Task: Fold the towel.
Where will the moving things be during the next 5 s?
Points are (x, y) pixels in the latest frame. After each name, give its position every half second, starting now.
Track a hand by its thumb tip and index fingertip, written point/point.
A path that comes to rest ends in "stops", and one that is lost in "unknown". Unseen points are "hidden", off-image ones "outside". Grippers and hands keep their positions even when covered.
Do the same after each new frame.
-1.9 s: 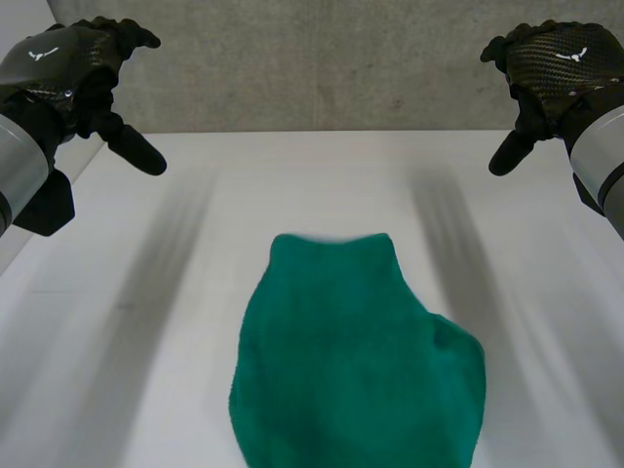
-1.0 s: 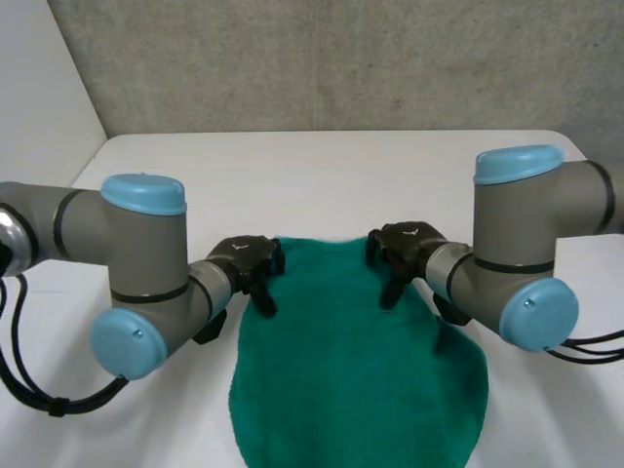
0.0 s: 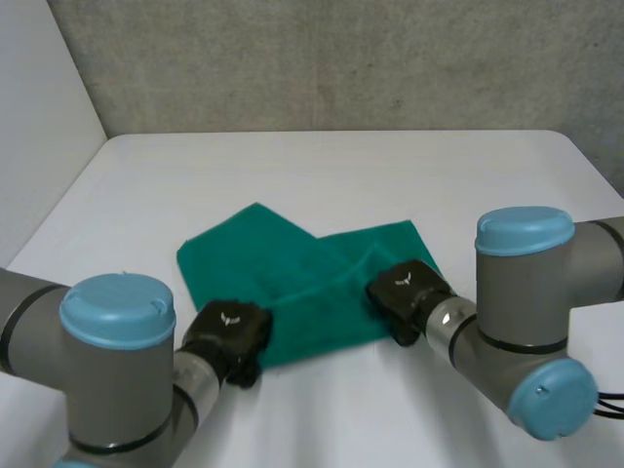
green towel: (307, 288) (310, 326) (310, 325) (313, 305) (335, 226) (326, 182) (296, 238) (286, 279) (289, 275) (291, 272) (291, 268)
left robot hand: (248, 380)/(261, 349) (237, 326)/(263, 237) (224, 298)/(266, 233) (234, 297)/(280, 242) (227, 177)/(251, 146) (223, 192)/(238, 166) (235, 322)/(250, 284) (222, 371)/(235, 328) (186, 356)/(195, 313) (156, 339)/(162, 301) (133, 320)/(142, 292)
right robot hand: (402, 340)/(376, 310) (424, 298)/(391, 248) (366, 337)/(328, 283) (386, 269)/(365, 241) (431, 155)/(413, 127) (446, 138)/(429, 108) (442, 240)/(424, 207) (447, 295)/(428, 262) (455, 295)/(437, 263) (461, 294)/(443, 262) (465, 291)/(445, 260)

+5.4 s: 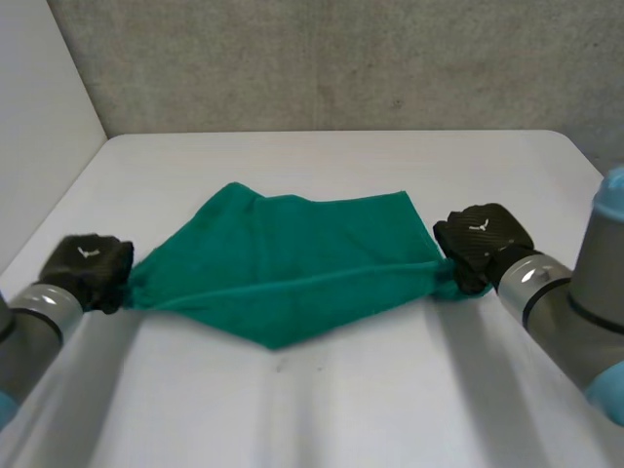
green towel: (292, 265) (298, 165) (304, 64) (321, 193) (314, 292) (314, 149) (304, 147) (309, 203) (312, 248) (319, 275) (331, 255)
left robot hand: (115, 305)/(126, 285) outside outside (108, 230)/(119, 200) (121, 338)/(140, 303) (87, 115)/(97, 92) (115, 158)/(121, 136) (135, 229)/(141, 205) (131, 301)/(145, 273) (134, 307)/(152, 280) (164, 231)/(175, 212)
right robot hand: (467, 289)/(448, 258) outside outside (505, 214)/(488, 184) (493, 313)/(472, 289) outside (483, 198)/(466, 170) (477, 251)/(470, 222) (498, 300)/(483, 273) (506, 287)/(482, 262) (485, 219)/(468, 197)

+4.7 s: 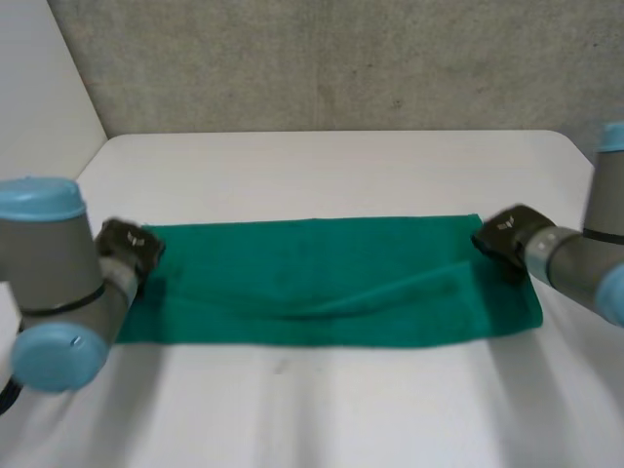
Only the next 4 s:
green towel: (325, 282) (332, 248) (329, 254) (329, 253) (397, 271) (325, 275) (335, 274) (300, 274) (303, 283)
left robot hand: (138, 288)/(157, 261) (171, 215)/(181, 190) (163, 227)/(182, 164) (164, 265)/(180, 186) (153, 264)/(172, 180) (160, 262)/(178, 176) (175, 267)/(196, 180) (162, 248)/(175, 154) (288, 276)/(292, 185)
right robot hand: (501, 268)/(477, 243) (480, 213)/(464, 184) (482, 261)/(461, 195) (515, 278)/(500, 250) (546, 203)/(527, 170) (396, 274)/(358, 210) (441, 286)/(427, 254) (278, 318)/(251, 287) (352, 268)/(326, 187)

